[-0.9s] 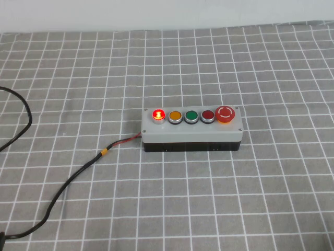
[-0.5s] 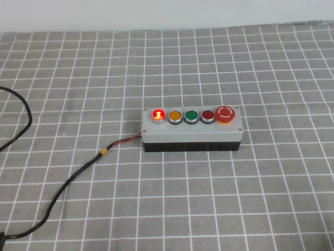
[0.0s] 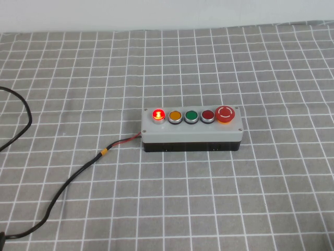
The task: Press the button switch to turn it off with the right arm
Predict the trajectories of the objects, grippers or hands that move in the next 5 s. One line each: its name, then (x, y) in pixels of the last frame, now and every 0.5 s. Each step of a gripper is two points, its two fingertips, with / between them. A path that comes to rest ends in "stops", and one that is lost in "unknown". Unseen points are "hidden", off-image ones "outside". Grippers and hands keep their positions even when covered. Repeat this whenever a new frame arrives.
robot's right gripper: outside outside outside outside outside (297, 72)/(297, 72) (196, 92)/(196, 92) (161, 97)/(161, 97) (160, 108)/(160, 108) (158, 111)/(158, 111) (160, 100)/(160, 100)

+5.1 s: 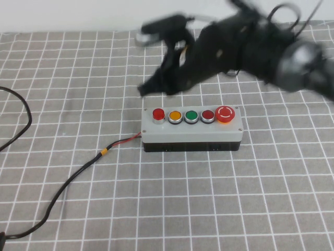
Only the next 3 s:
robot's right gripper: (161, 85)/(161, 85) (229, 11)/(229, 11) (317, 123)/(317, 123) outside outside outside outside

